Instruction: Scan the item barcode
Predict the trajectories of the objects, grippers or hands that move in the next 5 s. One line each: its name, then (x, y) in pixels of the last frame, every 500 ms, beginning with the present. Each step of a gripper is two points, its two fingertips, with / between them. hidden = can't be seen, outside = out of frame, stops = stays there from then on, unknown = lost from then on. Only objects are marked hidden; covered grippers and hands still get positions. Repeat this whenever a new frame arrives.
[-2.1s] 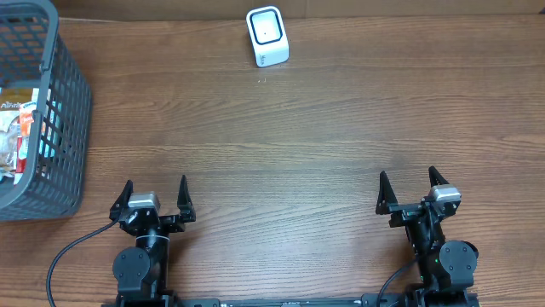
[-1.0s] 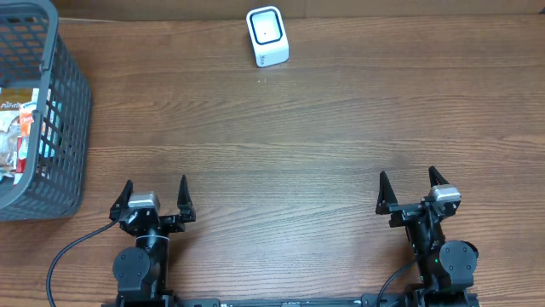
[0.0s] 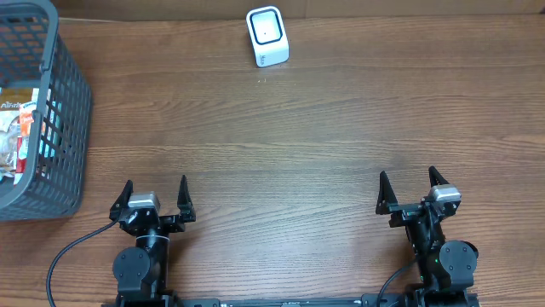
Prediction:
robot's left gripper: (135, 182)/(181, 178) (135, 182)/(181, 178) (135, 182)/(181, 178) (135, 182)/(181, 178) (135, 182)/(181, 178) (135, 182)/(181, 178) (135, 182)/(181, 178) (139, 180)/(184, 179) (140, 175)/(187, 175) (128, 172)/(190, 191) outside/(94, 213)

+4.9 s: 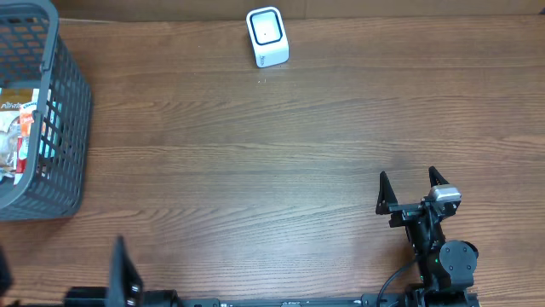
robot's left gripper: (4, 226)/(114, 231) outside/(69, 91) (6, 31)/(72, 29) outside outside/(22, 97) outside/(34, 110) (14, 129)/(54, 119) (31, 132)/(68, 123) (39, 136)/(75, 127) (45, 138)/(74, 131) (47, 140)/(71, 132)

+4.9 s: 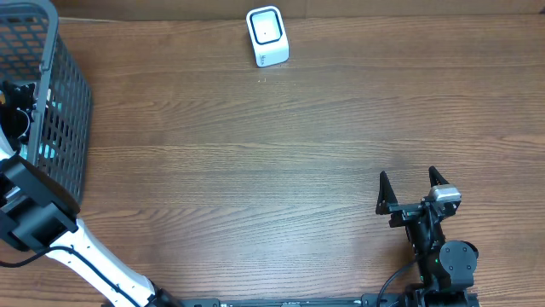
teal wipes packet: (39, 133) (39, 133) (33, 127) (16, 107) (46, 98) (76, 90) (147, 101) (248, 134) (315, 167) (335, 179) (340, 183)
small orange tissue pack: hidden hidden hidden hidden hidden (75, 71) (145, 84) hidden hidden hidden hidden
small jar with green lid: hidden hidden hidden hidden hidden (106, 91) (166, 110) hidden hidden hidden hidden
robot's left gripper: (47, 139)/(71, 132) (47, 140)/(70, 132) (45, 141)/(66, 132) outside/(14, 97) outside (44, 87)/(75, 78) (147, 105)/(174, 103) (246, 133)/(269, 137) (309, 164)/(330, 169) (324, 178)/(345, 179) (327, 181)/(349, 182)

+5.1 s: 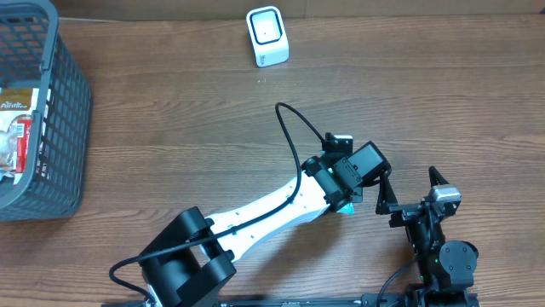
robot's left gripper: (327, 182)/(349, 183) (320, 186)/(350, 187) (312, 187)/(354, 190) (318, 172)/(362, 180) (324, 171)/(350, 178) (323, 172)/(343, 177) (315, 171)/(339, 176) (317, 176)/(345, 181) (308, 177)/(350, 187) (318, 184)/(342, 189) (318, 186)/(341, 192)

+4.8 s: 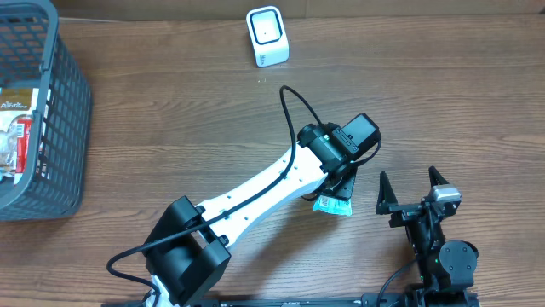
small orange tissue pack: (331, 180) (329, 182) (326, 179) (325, 179) (324, 178) (323, 178) (322, 178) (320, 179) (309, 177) (285, 171) hidden
robot's left gripper: (319, 186)/(340, 191) (316, 183)/(341, 191) (311, 179)/(337, 187) (314, 179)/(336, 187) (313, 179)/(342, 188) (306, 173)/(334, 180) (311, 178)/(332, 184) (312, 180)/(327, 184) (304, 179)/(313, 181) (283, 174)/(285, 174) (248, 176)/(248, 176)

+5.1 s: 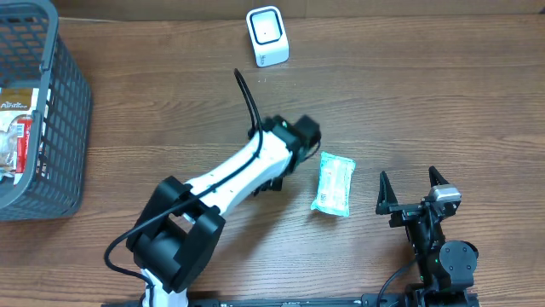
teal wipes packet: (334, 184) (334, 184) (334, 184) (334, 184) (334, 184) (334, 184) (334, 184) (334, 184) (333, 184) (335, 180) (334, 171)
robot's left gripper: (242, 180)/(243, 180) (230, 185)/(236, 186) (230, 184)/(240, 186) (225, 170)/(244, 173) (218, 162)/(234, 161) (233, 172)/(247, 170) (301, 165)/(319, 168) (317, 177)/(336, 181) (323, 187)/(333, 189) (329, 187)/(329, 187) (324, 168)/(324, 168)

